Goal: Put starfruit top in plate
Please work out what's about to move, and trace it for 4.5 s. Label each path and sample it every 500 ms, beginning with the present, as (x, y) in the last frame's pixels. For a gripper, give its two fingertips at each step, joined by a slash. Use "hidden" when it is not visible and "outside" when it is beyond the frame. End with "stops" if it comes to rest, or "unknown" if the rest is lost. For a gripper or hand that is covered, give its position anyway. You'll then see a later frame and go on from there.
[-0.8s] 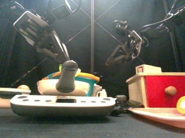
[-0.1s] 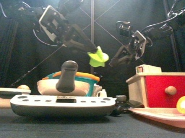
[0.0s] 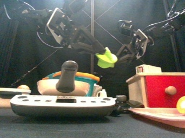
green starfruit top: (106, 59) (141, 63) (147, 79) (145, 82) (144, 83) (145, 83) (148, 81) (151, 77) (159, 84) (169, 103)
left gripper: (105, 52)/(103, 54) (138, 55)/(136, 56) (147, 69)/(144, 70) (148, 69)/(144, 71) (148, 70)/(144, 72) (149, 70)/(144, 72) (150, 69)/(146, 70) (153, 65)/(148, 66) (155, 62)/(149, 63) (156, 60)/(149, 62)
right gripper: (111, 63)/(113, 64) (113, 61)/(115, 63) (113, 62)/(116, 63) (113, 62)/(116, 64) (114, 62)/(116, 64) (116, 63)/(118, 65) (121, 65)/(124, 67) (129, 65)/(133, 67) (138, 69)/(142, 71) (145, 76)/(150, 78)

